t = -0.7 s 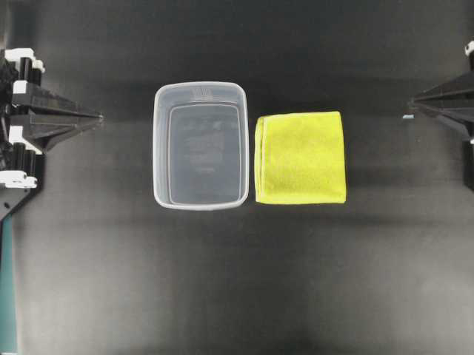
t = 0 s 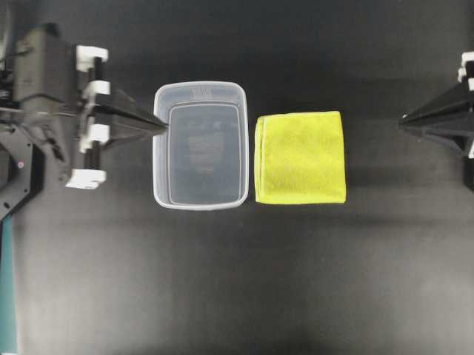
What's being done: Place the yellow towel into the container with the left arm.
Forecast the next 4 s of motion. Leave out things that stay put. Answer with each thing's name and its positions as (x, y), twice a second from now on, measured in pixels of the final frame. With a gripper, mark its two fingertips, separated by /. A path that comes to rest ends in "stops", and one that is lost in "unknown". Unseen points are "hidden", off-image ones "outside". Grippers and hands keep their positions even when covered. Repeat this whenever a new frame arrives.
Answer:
yellow towel: (301, 158) (301, 158) (301, 158) (301, 158) (301, 158) (299, 164) (290, 145) (242, 132) (209, 138)
left gripper: (167, 125)/(167, 129) (228, 112)/(230, 141) (278, 103)/(281, 153) (285, 114)/(284, 161) (291, 125)/(287, 170) (291, 147)/(288, 170) (278, 134)/(276, 142) (223, 119)/(222, 127) (188, 126)/(187, 133)
right gripper: (399, 121)/(399, 125) (416, 106)/(420, 134) (432, 93)/(439, 141) (443, 89)/(449, 138) (454, 85)/(460, 135) (459, 84)/(464, 134) stops

